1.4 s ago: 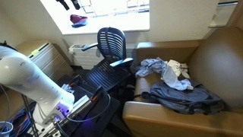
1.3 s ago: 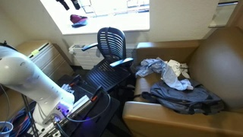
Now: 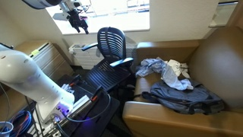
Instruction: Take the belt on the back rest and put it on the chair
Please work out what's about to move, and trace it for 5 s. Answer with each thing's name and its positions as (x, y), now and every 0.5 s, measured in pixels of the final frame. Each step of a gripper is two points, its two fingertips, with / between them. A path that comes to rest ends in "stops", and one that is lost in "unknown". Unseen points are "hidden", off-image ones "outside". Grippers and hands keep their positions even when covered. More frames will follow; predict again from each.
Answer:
dark belt: (109, 39) (109, 39) (109, 39) (109, 39) (109, 39) (109, 39) (109, 39) (109, 39) (108, 39) (108, 27) (106, 10)
gripper: (88, 33)/(80, 32) (92, 35)/(85, 35) (96, 27)/(90, 28) (98, 29)/(93, 30) (106, 38)/(99, 38) (106, 36)/(100, 35) (108, 33)/(102, 32) (110, 35)/(106, 35) (108, 36)/(106, 36) (105, 23)/(103, 22) outside

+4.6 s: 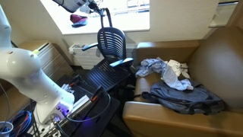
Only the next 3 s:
dark belt: (108, 24) (105, 6) (93, 2) (85, 8) (85, 11) (96, 23) (100, 41)
gripper: (104, 17)/(102, 16) outside outside outside outside (85, 16)/(83, 14) (102, 43)/(101, 41)

